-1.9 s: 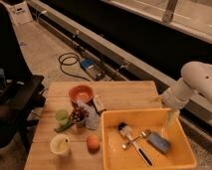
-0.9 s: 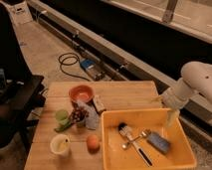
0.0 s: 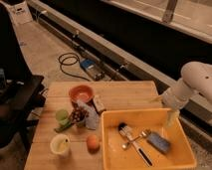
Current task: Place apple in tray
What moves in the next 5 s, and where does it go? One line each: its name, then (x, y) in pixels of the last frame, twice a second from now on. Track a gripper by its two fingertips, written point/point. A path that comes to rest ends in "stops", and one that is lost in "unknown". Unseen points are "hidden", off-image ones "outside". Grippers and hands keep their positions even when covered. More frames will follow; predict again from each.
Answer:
robot's right gripper: (168, 128)/(151, 105) (167, 123)/(148, 101) (149, 113)/(127, 94) (144, 113)/(120, 95) (139, 112)/(114, 96) (117, 117)/(91, 104) (100, 129)/(71, 117) (99, 129)/(70, 118) (96, 139)/(68, 128) (91, 145)/(67, 131) (92, 146)/(69, 130)

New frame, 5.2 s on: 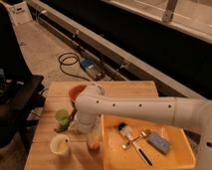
red-orange apple: (93, 143) (93, 143) (93, 143) (93, 142) (92, 142) hidden hidden (92, 113) (110, 108) (120, 114) (124, 115)
robot's right gripper: (92, 148)/(71, 132) (92, 150)/(72, 134) (95, 151)/(76, 135) (96, 151)/(78, 134) (93, 149)/(83, 140) (90, 145)/(86, 142) (87, 136)/(83, 132) (88, 117)/(85, 112) (111, 113)/(107, 109) (118, 120)/(115, 115) (120, 121)/(117, 116)

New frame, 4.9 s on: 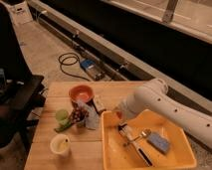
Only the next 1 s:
red-orange apple: (120, 114) (138, 117) (153, 121)
robot's right gripper: (119, 120)/(116, 116) (138, 129)/(131, 114) (155, 140)/(146, 116)

